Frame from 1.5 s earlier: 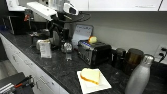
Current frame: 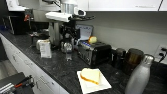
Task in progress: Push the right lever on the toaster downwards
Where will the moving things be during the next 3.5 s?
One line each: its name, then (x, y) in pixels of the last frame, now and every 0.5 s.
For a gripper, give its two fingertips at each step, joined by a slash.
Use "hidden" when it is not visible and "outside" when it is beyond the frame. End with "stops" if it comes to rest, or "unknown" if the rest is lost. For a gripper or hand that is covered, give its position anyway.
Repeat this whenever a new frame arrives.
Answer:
gripper: (75, 44)/(65, 41) (77, 42)/(67, 40) (85, 43)/(75, 42) (85, 42)/(76, 42) (85, 45)/(76, 44) (89, 49)/(83, 48) (87, 48)/(86, 48) (87, 48)/(87, 48)

